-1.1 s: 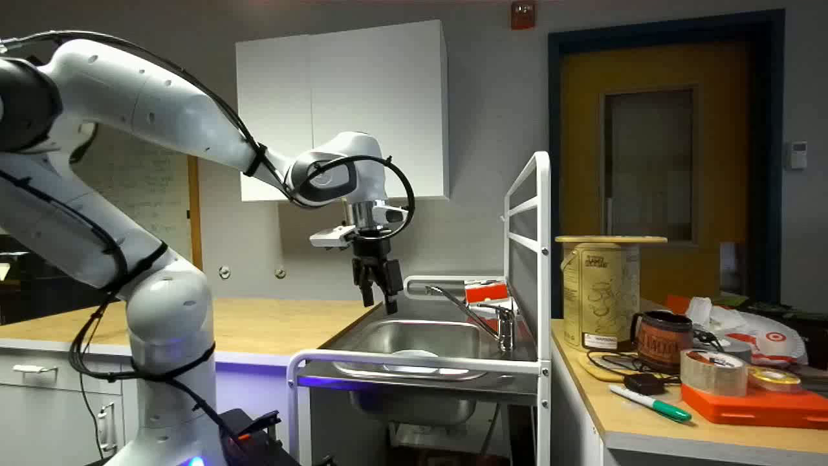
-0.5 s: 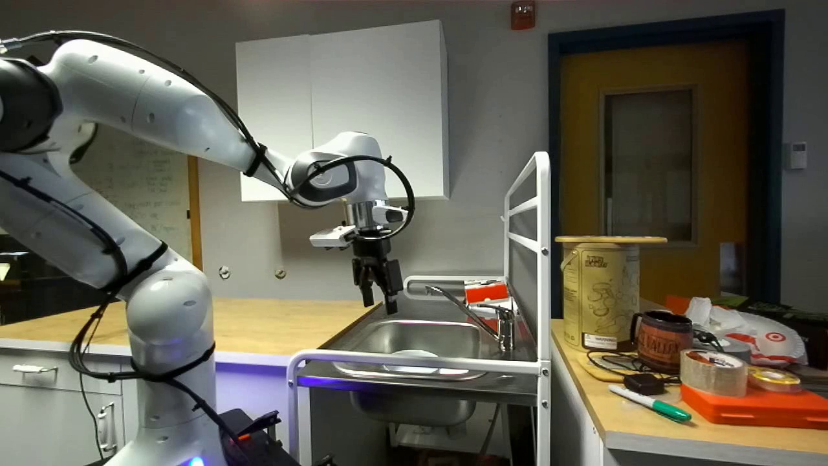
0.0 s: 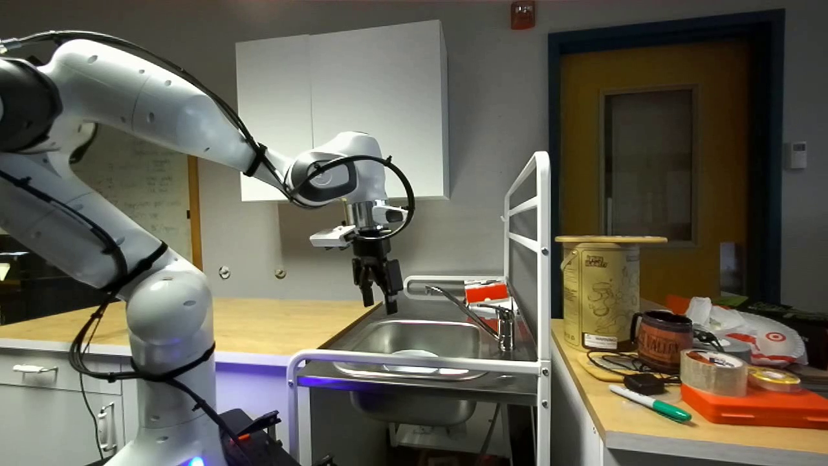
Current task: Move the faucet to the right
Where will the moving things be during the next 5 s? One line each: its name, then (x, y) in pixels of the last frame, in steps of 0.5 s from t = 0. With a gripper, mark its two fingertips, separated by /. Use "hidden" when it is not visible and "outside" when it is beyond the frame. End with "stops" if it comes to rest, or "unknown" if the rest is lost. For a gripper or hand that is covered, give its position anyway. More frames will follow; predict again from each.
gripper: (392, 314)/(370, 307) (393, 314)/(370, 307) (402, 292)/(383, 286) (407, 272)/(396, 264) (414, 265)/(412, 257) (421, 269)/(424, 264) (425, 289)/(433, 289) (423, 301)/(429, 303) (427, 299)/(429, 300) (429, 303)/(430, 304) (433, 317)/(434, 317)

